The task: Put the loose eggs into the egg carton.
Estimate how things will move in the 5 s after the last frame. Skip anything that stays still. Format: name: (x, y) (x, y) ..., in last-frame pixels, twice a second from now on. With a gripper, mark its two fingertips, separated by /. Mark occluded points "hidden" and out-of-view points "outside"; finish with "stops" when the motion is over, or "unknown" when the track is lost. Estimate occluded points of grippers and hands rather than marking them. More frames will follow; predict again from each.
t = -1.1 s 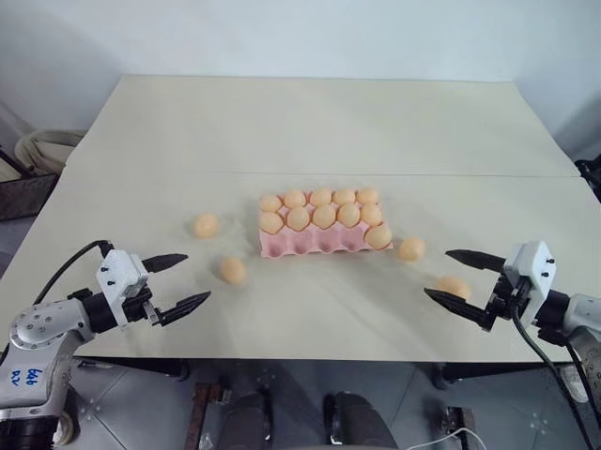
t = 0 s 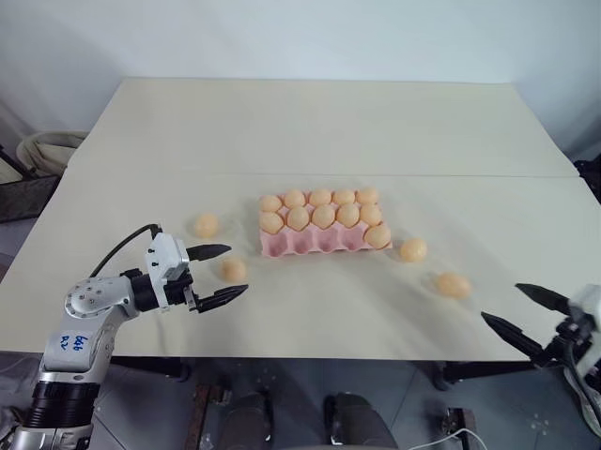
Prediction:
light brown egg: (454, 286) (439, 278) (393, 252) (363, 240) (352, 237) (350, 236) (354, 237) (351, 236) (351, 234) (350, 234) (357, 236)
light brown egg: (413, 249) (418, 252) hidden (409, 249) (414, 250) (411, 248) (414, 252) (375, 245) (326, 233) (324, 234) (330, 236)
left gripper: (232, 247)/(249, 286) (235, 250)/(252, 289) (239, 251)/(256, 295) (250, 252)/(266, 297) (258, 251)/(273, 296) (263, 250)/(276, 295) (254, 254)/(269, 298) (241, 255)/(260, 296) (234, 254)/(254, 293) (211, 255)/(236, 290) (185, 271)/(217, 296)
right gripper: (515, 285)/(481, 313) (446, 265)/(423, 290) (393, 242)/(379, 262) (408, 241)/(388, 266) (453, 253)/(426, 282) (452, 245)/(423, 272) (417, 244)/(395, 262) (378, 229)/(358, 254) (334, 207)/(314, 240) (402, 240)/(388, 280) (405, 250)/(393, 293)

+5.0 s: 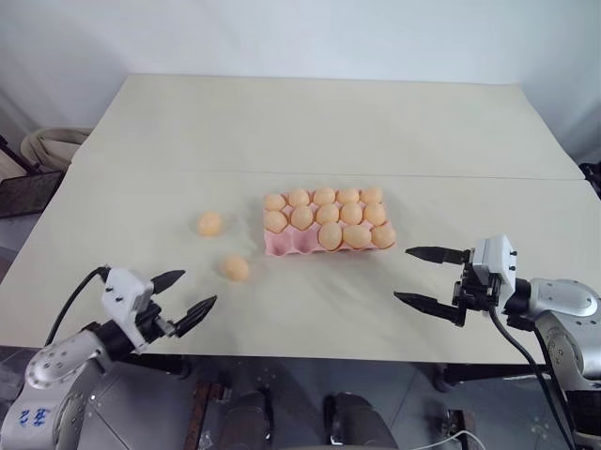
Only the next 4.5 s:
light brown egg: (236, 268) (233, 269) (244, 254) (280, 235) (300, 233) (303, 236) (305, 239) stops
light brown egg: (210, 223) (207, 223) (208, 223) (214, 223) (214, 223) (213, 223) (212, 222) (221, 217) (266, 224) (286, 236)
left gripper: (185, 271)/(217, 296) (221, 255)/(248, 277) (242, 240)/(264, 260) (281, 220)/(300, 245) (276, 213)/(298, 235) (236, 205)/(263, 224) (195, 198)/(229, 213) (210, 209)/(238, 219) (261, 216)/(282, 233) (275, 222)/(294, 249)
right gripper: (405, 250)/(393, 293) (409, 254)/(397, 299) (413, 254)/(398, 298) (418, 254)/(400, 297) (413, 253)/(396, 296) (403, 252)/(388, 296) (393, 251)/(381, 295) (393, 256)/(380, 298) (407, 263)/(391, 304) (412, 260)/(394, 301)

